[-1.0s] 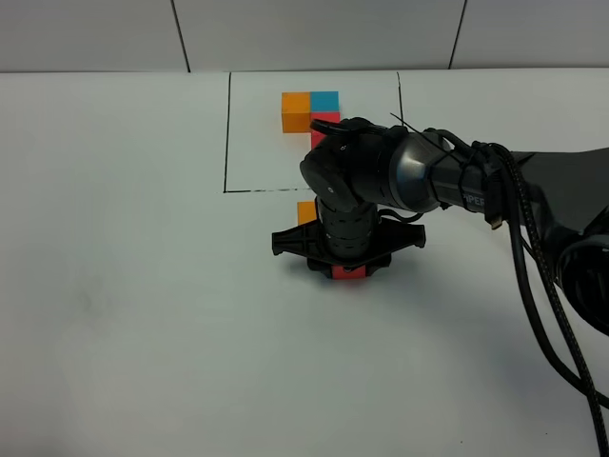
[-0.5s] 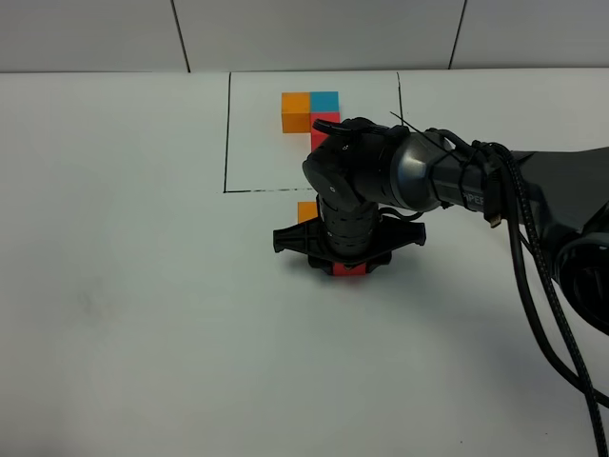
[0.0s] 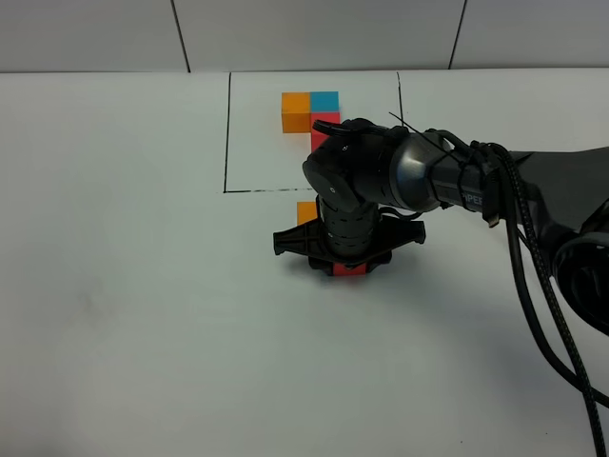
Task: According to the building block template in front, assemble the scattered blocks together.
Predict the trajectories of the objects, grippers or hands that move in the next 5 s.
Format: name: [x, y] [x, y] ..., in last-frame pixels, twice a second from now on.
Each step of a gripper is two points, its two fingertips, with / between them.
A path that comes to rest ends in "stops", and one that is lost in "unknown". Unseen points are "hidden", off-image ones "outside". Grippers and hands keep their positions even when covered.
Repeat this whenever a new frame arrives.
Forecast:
black robot gripper: [330, 272]/[369, 270] [330, 272]/[370, 270] [326, 256]/[391, 247] [322, 240]/[413, 224] [378, 231]/[473, 210] [472, 216]/[552, 196] [575, 205]/[607, 190] [606, 212]/[607, 198] outside outside outside

